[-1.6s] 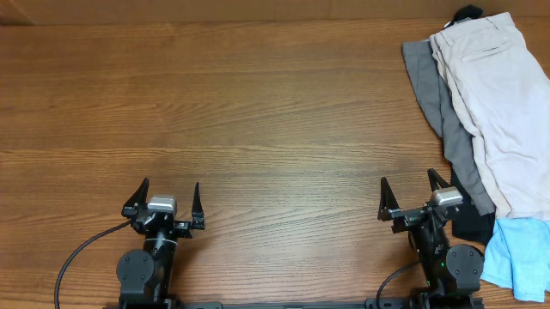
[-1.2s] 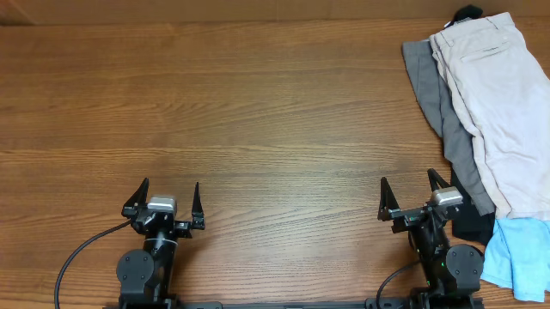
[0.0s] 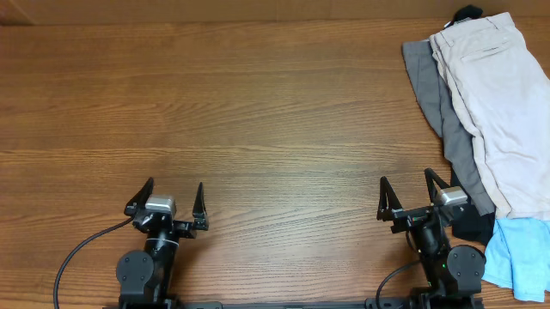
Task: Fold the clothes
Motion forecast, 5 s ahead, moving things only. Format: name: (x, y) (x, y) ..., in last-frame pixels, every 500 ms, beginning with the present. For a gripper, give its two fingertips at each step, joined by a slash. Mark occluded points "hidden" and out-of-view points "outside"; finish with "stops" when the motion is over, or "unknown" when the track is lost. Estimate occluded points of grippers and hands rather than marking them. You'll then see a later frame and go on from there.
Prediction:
beige shorts: (504, 117) (504, 117) (504, 117) (504, 117) (504, 117) (504, 117) (504, 116) (496, 113) (445, 122) (349, 129) (291, 134)
robot's left gripper: (154, 179)/(200, 184) (157, 167)/(207, 180) (176, 134)/(220, 140) (194, 137)/(231, 135) (200, 137)/(239, 140) (206, 131)/(247, 140) (205, 128)/(246, 136) (199, 113)/(239, 121) (175, 109)/(219, 112) (152, 122)/(195, 120) (133, 124)/(175, 117)
robot's right gripper: (383, 178)/(426, 170) (400, 160)/(448, 153) (399, 115)/(448, 119) (408, 75)/(451, 86) (450, 88)/(484, 105) (457, 87)/(486, 100) (468, 97)/(470, 98) (480, 65)/(480, 65) (351, 60)/(351, 60) (274, 51)/(274, 51) (227, 73)/(268, 72)

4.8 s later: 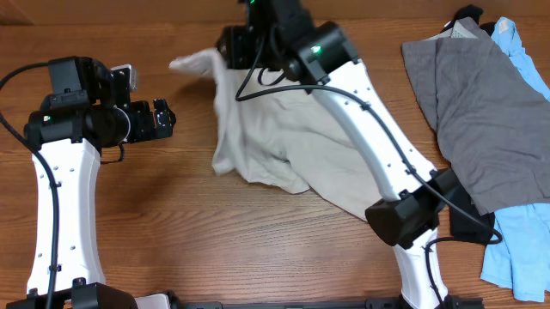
beige shorts: (292, 134) (289, 133) (288, 133) (288, 133) (288, 134) (286, 139) (287, 141) (288, 143) (288, 143) (289, 144) (292, 146)
robot's left gripper: (133, 125)/(175, 118) (161, 123)/(201, 122) (134, 130)/(181, 124) (108, 140)/(158, 125) (114, 144)/(162, 129) (113, 141)/(161, 126) (112, 135)/(160, 120) (106, 132)/(155, 117) (107, 135)/(156, 120) (105, 136)/(154, 120) (100, 135)/(150, 120)
robot's right gripper: (215, 52)/(240, 51) (313, 83)/(357, 91) (280, 119)/(322, 120) (272, 178)/(290, 180) (277, 186)/(295, 195) (297, 210)/(301, 212) (295, 224)/(313, 228) (226, 250)/(252, 245) (231, 240)/(257, 238) (241, 207)/(259, 208) (271, 237)/(272, 237)

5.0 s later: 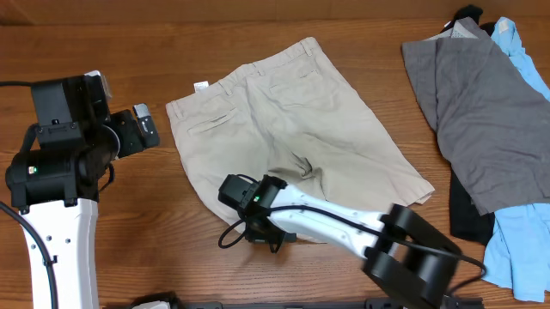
beige shorts: (292, 146) (293, 162) (290, 170) (290, 172) (290, 172) (282, 170) (269, 168) (255, 166) (250, 165) (250, 164) (269, 153)
robot's left gripper: (100, 135)/(150, 120) (93, 133)/(144, 117) (99, 133)/(148, 117) (157, 133)/(195, 127) (169, 147)/(202, 142) (178, 131)/(184, 131) (132, 128)/(137, 126) (125, 149)/(156, 128) (144, 97)/(187, 88) (158, 105)/(203, 104) (156, 104)/(202, 104)
robot's right gripper: (271, 237)/(272, 237) (242, 293)/(257, 291) (270, 200)/(313, 208) (299, 170)/(341, 180) (300, 173)/(342, 181) (300, 172)/(342, 180) (300, 171)/(342, 179) (311, 157)/(342, 166) (316, 167)/(344, 176) (317, 174)/(347, 183) (350, 108)/(377, 122)

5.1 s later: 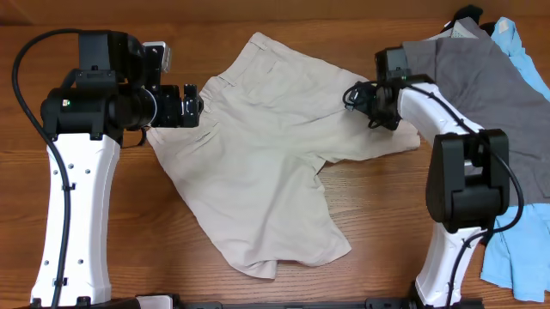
beige shorts: (274, 150) (274, 150) (274, 150) (274, 150) (274, 150) (274, 150) (275, 150) (281, 148) (288, 146) (295, 145) (297, 144)
robot's left gripper: (156, 104)/(202, 104) (150, 100)/(197, 100) (150, 107)/(196, 107) (149, 107)/(196, 107) (146, 106)/(194, 106) (146, 106)/(193, 106) (146, 106)/(193, 106) (145, 104)/(193, 104) (146, 105)/(193, 105) (147, 136)/(194, 135) (159, 153)/(201, 151)
robot's right gripper: (351, 104)/(381, 118) (357, 97)/(395, 114) (349, 131)/(397, 146) (340, 226)/(376, 239) (339, 238)/(361, 248) (335, 239)/(353, 248) (338, 248)/(341, 250) (371, 220)/(371, 220) (401, 187)/(430, 208) (365, 211)/(396, 230) (326, 252)/(352, 266)

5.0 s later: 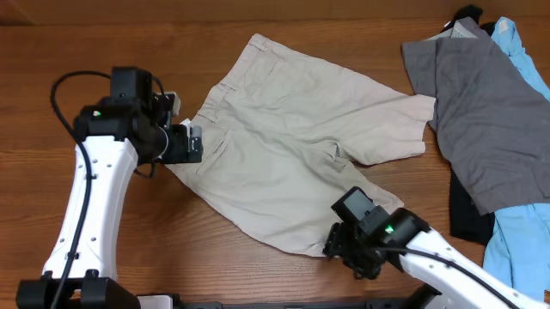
beige shorts: (297, 144) (297, 144) (305, 149) (305, 149) (305, 149) (309, 147) (310, 147) (310, 147) (293, 161) stops
robot's left gripper: (159, 153)/(201, 151) (162, 153)/(203, 152) (163, 169)/(202, 168) (177, 186)/(203, 174) (184, 177)/(202, 164) (196, 163)/(197, 162) (196, 164)/(198, 162) (194, 170)/(218, 151) (175, 210)/(203, 187) (161, 200)/(192, 183) (158, 206)/(194, 188)
robot's right gripper: (326, 252)/(352, 266) (322, 242)/(338, 250) (350, 266)/(352, 268) (344, 261)/(353, 266) (344, 261)/(353, 266) (341, 258)/(356, 266) (335, 257)/(357, 269) (329, 252)/(355, 265) (328, 250)/(354, 264) (324, 248)/(353, 260) (327, 239)/(365, 263)

